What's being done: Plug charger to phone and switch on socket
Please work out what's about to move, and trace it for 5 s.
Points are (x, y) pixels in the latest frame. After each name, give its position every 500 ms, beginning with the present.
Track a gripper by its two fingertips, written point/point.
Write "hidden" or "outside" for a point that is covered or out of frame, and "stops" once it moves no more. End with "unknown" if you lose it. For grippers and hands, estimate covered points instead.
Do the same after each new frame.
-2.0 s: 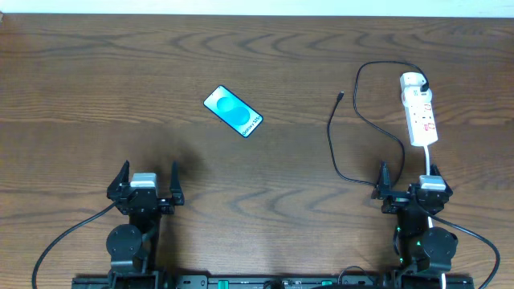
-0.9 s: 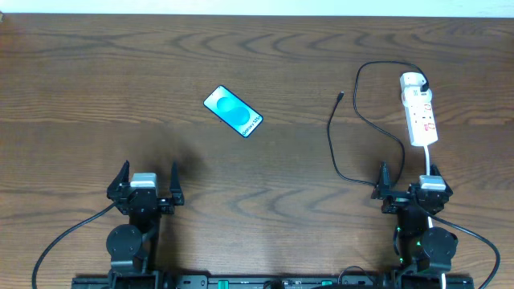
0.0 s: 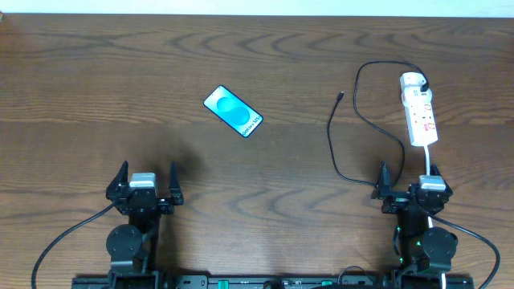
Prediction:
robot's left gripper: (128, 164)/(171, 164) (94, 156)/(149, 153) (69, 166)/(132, 161) (74, 93)/(133, 92) (102, 77)/(154, 74) (123, 103)/(171, 103) (116, 97)/(161, 87) (129, 67)/(176, 51) (177, 37)/(220, 21) (195, 57)/(233, 44) (197, 80)/(229, 62)

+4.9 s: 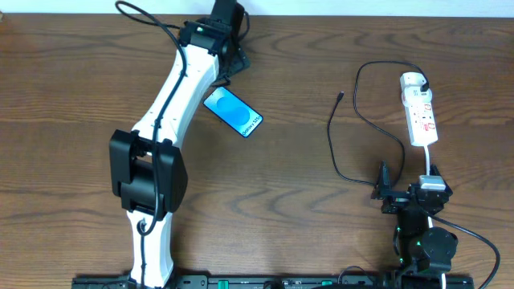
robot's left gripper: (200, 79)/(233, 63) (196, 88)/(228, 69) (201, 94)/(230, 74) (204, 97)/(232, 76) (210, 112)/(237, 94) (211, 117)/(238, 98) (218, 124)/(243, 107) (218, 126)/(244, 109) (219, 126)/(242, 112) (217, 128)/(241, 116) (217, 129)/(241, 117)

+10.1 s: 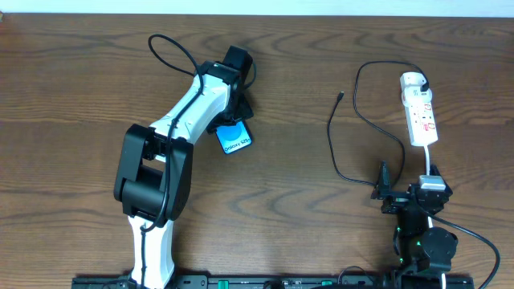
blue-screen smartphone: (226, 123) (234, 124) (243, 125) (261, 125) (279, 125) (280, 125) (280, 124) (281, 124) stops
robot's left gripper: (214, 126)/(239, 117) (216, 128)/(241, 119) (233, 128)/(259, 118) (261, 133)/(283, 116) (270, 132)/(289, 113) (271, 132)/(290, 112) (271, 132)/(290, 112) (273, 132)/(291, 111) stops
robot's right gripper: (385, 163)/(430, 165) (385, 163)/(430, 166) (385, 163)/(430, 166) (385, 163)/(430, 165) (385, 163)/(430, 165) (385, 163)/(430, 165) (385, 163)/(430, 166) (385, 163)/(430, 165) (385, 163)/(430, 165) (387, 159)/(420, 168) (398, 156)/(408, 171)

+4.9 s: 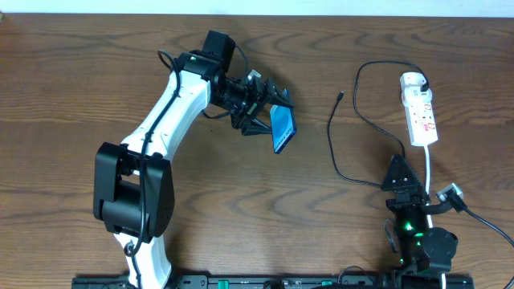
robot's right gripper: (398, 156)/(408, 171) (401, 155)/(410, 170) (382, 157)/(403, 156) (368, 137)/(393, 142) (315, 134)/(352, 141) (292, 129)/(328, 133) (273, 131)/(303, 139) (270, 126)/(293, 133) (275, 124)/(291, 130) (279, 125)/(287, 129) (282, 126)/(284, 127)

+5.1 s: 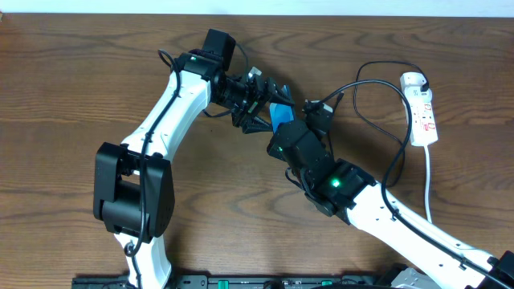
blue-screen smartphone: (283, 119) (284, 120) (292, 120) (291, 121) (290, 123) (283, 123) (275, 126) (264, 135) (254, 140) (250, 140) (247, 139)
robot's left gripper: (275, 126)/(293, 105) (272, 128)/(295, 101) (232, 116)/(248, 83) (211, 134)/(227, 107) (201, 153)/(224, 158) (169, 179)/(206, 189) (190, 156)/(201, 138) (235, 146)/(240, 124) (243, 138)/(243, 115) (243, 136)/(241, 117) (242, 133)/(241, 122)
robot's right gripper: (282, 126)/(283, 126) (283, 127)/(283, 127) (293, 127)/(293, 127) (288, 117)/(288, 117) (298, 133)/(298, 133) (289, 133)/(289, 133) (281, 136)/(281, 136) (270, 143)/(270, 143) (258, 149)/(258, 149) (254, 149)/(254, 149) (253, 148)/(253, 148)

